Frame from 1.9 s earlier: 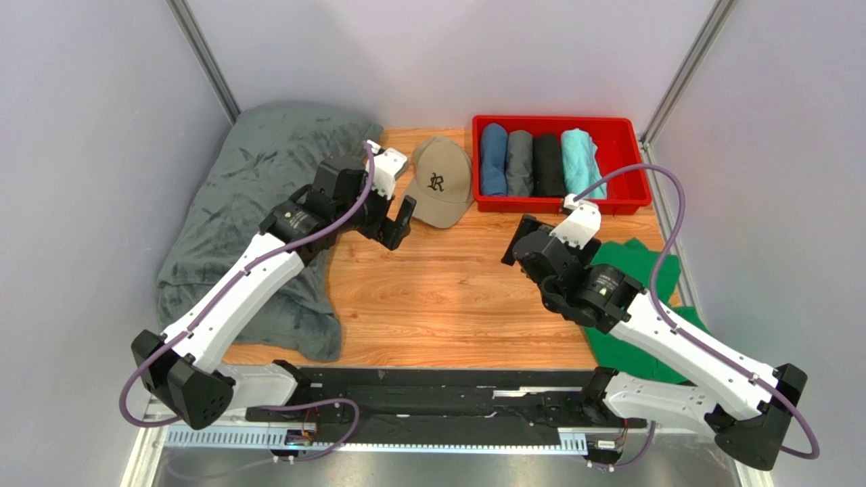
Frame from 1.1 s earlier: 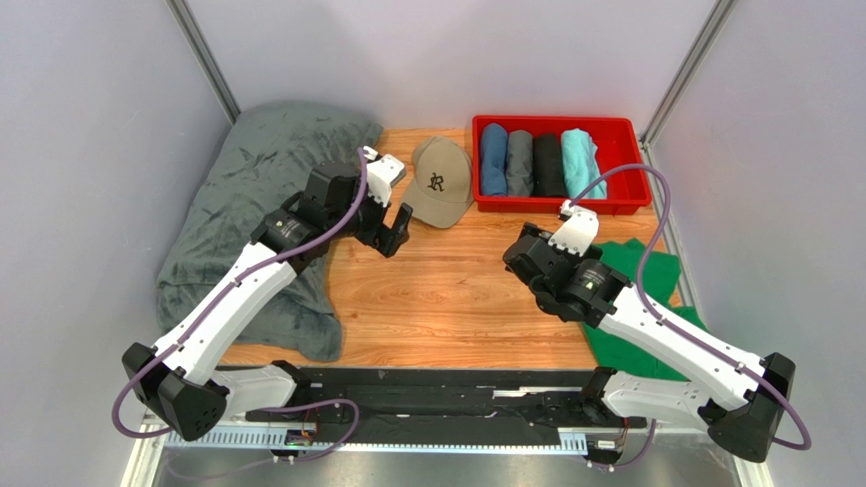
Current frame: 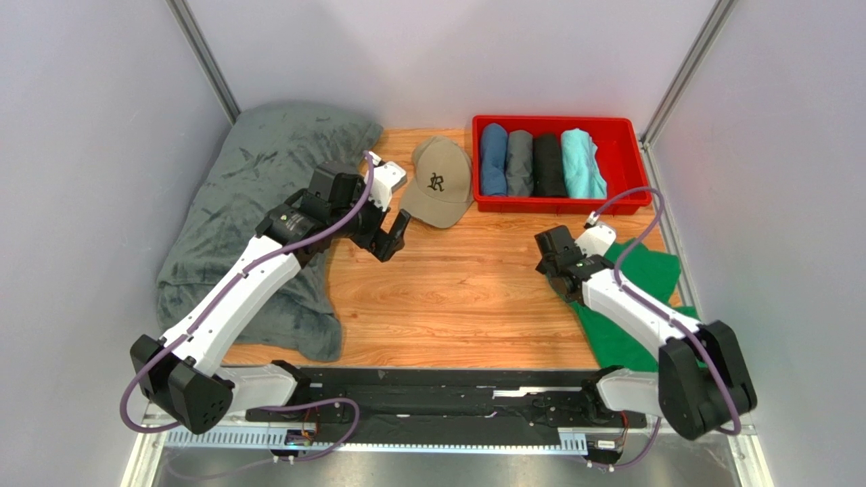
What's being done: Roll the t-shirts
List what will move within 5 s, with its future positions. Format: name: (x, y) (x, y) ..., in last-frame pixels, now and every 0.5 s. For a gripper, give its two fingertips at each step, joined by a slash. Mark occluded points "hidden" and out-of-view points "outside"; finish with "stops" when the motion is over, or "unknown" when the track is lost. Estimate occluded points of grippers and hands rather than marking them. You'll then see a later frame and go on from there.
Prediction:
green t-shirt: (632, 307) (558, 300) (442, 295) (440, 295) (440, 295) (440, 295) (439, 294) (433, 290) (423, 281) (419, 276) (422, 268)
robot's left gripper: (374, 221)/(402, 244) (360, 221)/(389, 242) (360, 230)/(385, 251) (363, 257)/(383, 279) (367, 267)/(384, 290) (376, 273)/(390, 298) (379, 276)/(392, 300) (388, 271)/(402, 295) (401, 250)/(419, 270) (405, 254)/(423, 273) (405, 245)/(428, 265)
robot's right gripper: (554, 267)/(580, 284) (496, 249)/(496, 249) (473, 262)/(504, 266) (493, 310)/(522, 318) (492, 316)/(497, 317) (478, 283)/(499, 288) (496, 321)/(524, 328) (479, 293)/(479, 293) (432, 231)/(432, 231) (428, 213)/(428, 213) (438, 209)/(438, 209)

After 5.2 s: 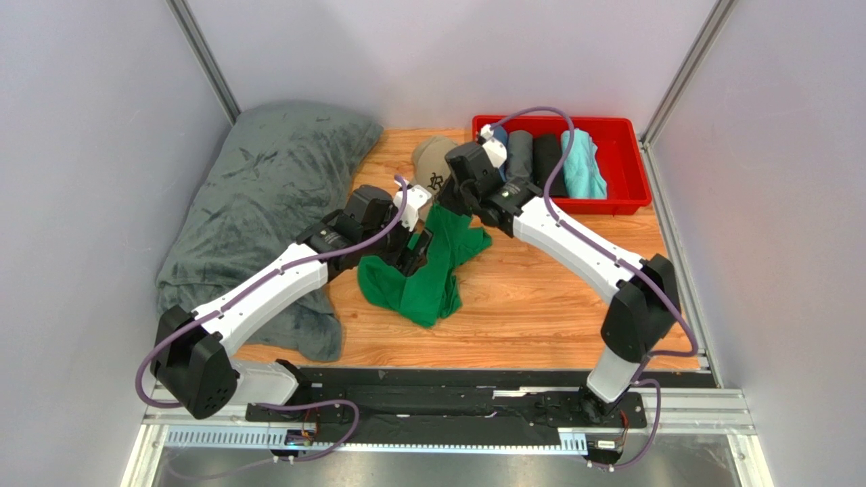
green t-shirt: (424, 265) (428, 253) (429, 250) (457, 239) (528, 225) (517, 233) (457, 271) stops
robot's left gripper: (403, 242)/(426, 261) (394, 252)/(415, 274) (408, 270)/(419, 283) (414, 216)/(414, 216) (463, 229)/(463, 229) (416, 210)/(416, 210) (360, 237)/(375, 255) (389, 286)/(398, 303) (403, 293)/(412, 314) (411, 296)/(420, 316) (407, 294)/(407, 294)
robot's right gripper: (440, 195)/(440, 195) (438, 157)/(438, 157) (448, 151)/(448, 151) (502, 129)/(502, 129) (662, 90)/(662, 90) (522, 41)/(522, 41) (429, 132)/(462, 133) (503, 242)/(527, 251) (533, 304)/(556, 320) (536, 312)/(564, 331) (543, 314)/(549, 318)

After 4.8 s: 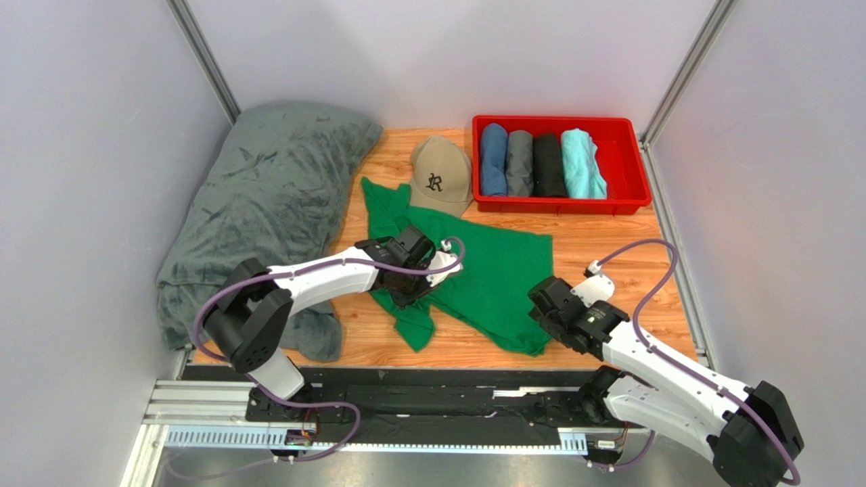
green t-shirt: (461, 272) (451, 265) (444, 248) (442, 248) (441, 248) (441, 248) (441, 248) (444, 241) (451, 223) (458, 196) (466, 161)
robot's left gripper: (412, 302)/(412, 302) (364, 268)/(364, 268) (345, 225)/(345, 225) (353, 219)/(353, 219) (352, 217)/(352, 217) (350, 219)/(350, 219) (350, 220)/(350, 220) (347, 220)/(347, 220) (302, 182)/(302, 182) (248, 154)/(248, 154) (333, 40)/(333, 40)
robot's right gripper: (538, 312)/(556, 326) (557, 280)/(557, 280) (547, 209)/(564, 220) (532, 280)/(545, 287) (533, 293)/(544, 298) (531, 285)/(542, 290) (533, 280)/(544, 286) (541, 281)/(541, 281) (593, 187)/(593, 187) (689, 143)/(689, 143) (609, 58)/(609, 58)

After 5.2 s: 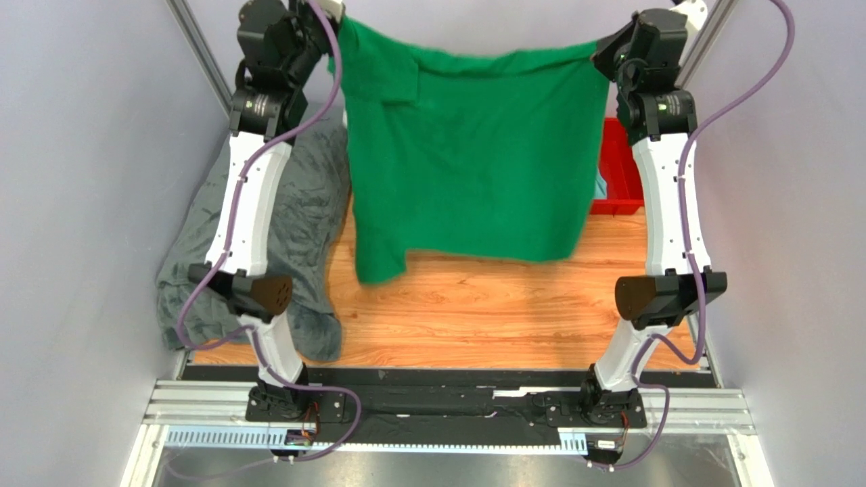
green t-shirt: (468, 150) (447, 78) (476, 218) (474, 238) (476, 252) (474, 247) (476, 182) (482, 190) (521, 296) (528, 308) (512, 307)
tan baseball cap: hidden (438, 181) hidden hidden hidden hidden (441, 250) (441, 250) hidden (441, 250) (437, 226)
robot's left gripper: outside (294, 37)/(294, 37) (353, 275)/(353, 275) (345, 295)/(345, 295) (341, 310)/(341, 310) (345, 281)/(345, 281) (312, 106)/(312, 106) (233, 129)/(233, 129) (368, 168)/(368, 168) (438, 229)/(438, 229) (450, 247)/(450, 247)
robot's right gripper: (608, 41)/(608, 41) (657, 55)/(657, 55) (583, 276)/(583, 276) (590, 297)/(590, 297) (612, 310)/(612, 310) (605, 303)/(605, 303) (667, 101)/(667, 101) (781, 135)/(781, 135) (712, 155)/(712, 155) (668, 209)/(668, 209) (616, 239)/(616, 239)

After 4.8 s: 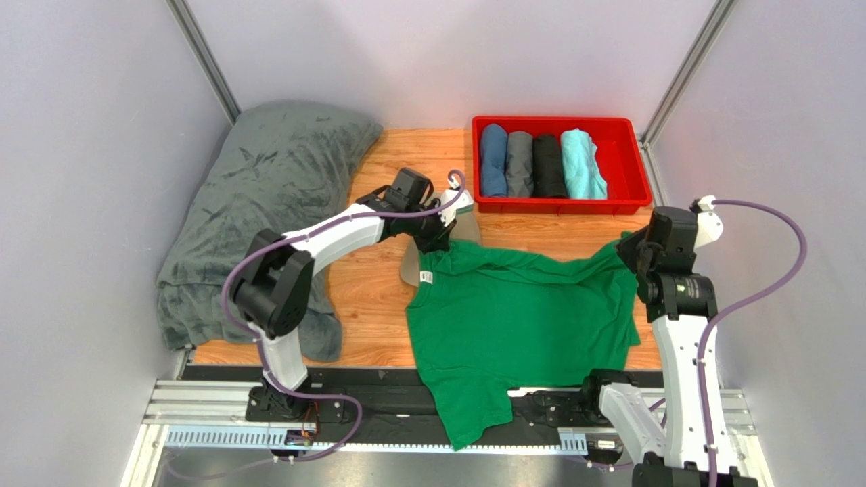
green t-shirt: (520, 323) (496, 270) (492, 259) (492, 183) (490, 159) (487, 194) (482, 206) (478, 139) (465, 185) (463, 245) (465, 254)
tan baseball cap: (441, 250) (429, 171) (428, 158) hidden hidden (428, 156) hidden hidden (428, 156) stops
robot's left gripper: (449, 249)/(449, 249) (436, 186)/(436, 186) (411, 177)/(411, 177) (349, 58)/(349, 58) (331, 69)/(331, 69) (309, 111)/(309, 111) (295, 99)/(295, 99) (313, 19)/(313, 19) (306, 137)/(306, 137) (349, 284)/(349, 284) (343, 310)/(343, 310)
robot's right gripper: (625, 241)/(625, 241) (589, 230)/(589, 230) (611, 209)/(611, 209) (685, 88)/(685, 88) (689, 92)/(689, 92) (680, 155)/(680, 155) (705, 122)/(705, 122) (684, 60)/(684, 60) (665, 162)/(665, 162) (592, 308)/(592, 308) (599, 331)/(599, 331)

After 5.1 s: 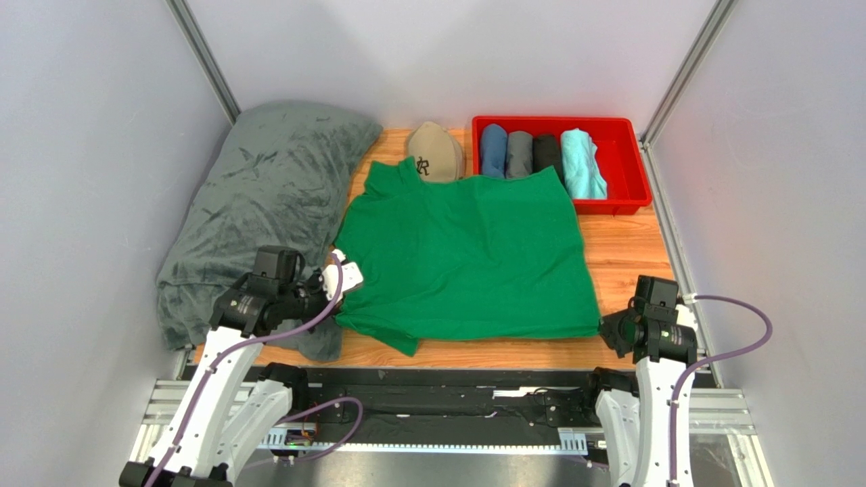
robot's left gripper: (340, 310)/(340, 310) (342, 301)/(342, 301) (357, 266)/(357, 266) (352, 261)/(352, 261) (351, 265)/(351, 265) (338, 244)/(354, 258) (333, 272)/(341, 283) (337, 286)/(345, 299) (344, 298)/(344, 299) stops
robot's right gripper: (602, 330)/(602, 330) (604, 326)/(604, 326) (591, 281)/(591, 281) (591, 271)/(591, 271) (583, 264)/(584, 265) (587, 254)/(605, 270) (583, 301)/(596, 316) (580, 295)/(592, 309) (583, 297)/(588, 304) (583, 288)/(596, 304) (589, 296)/(589, 296)

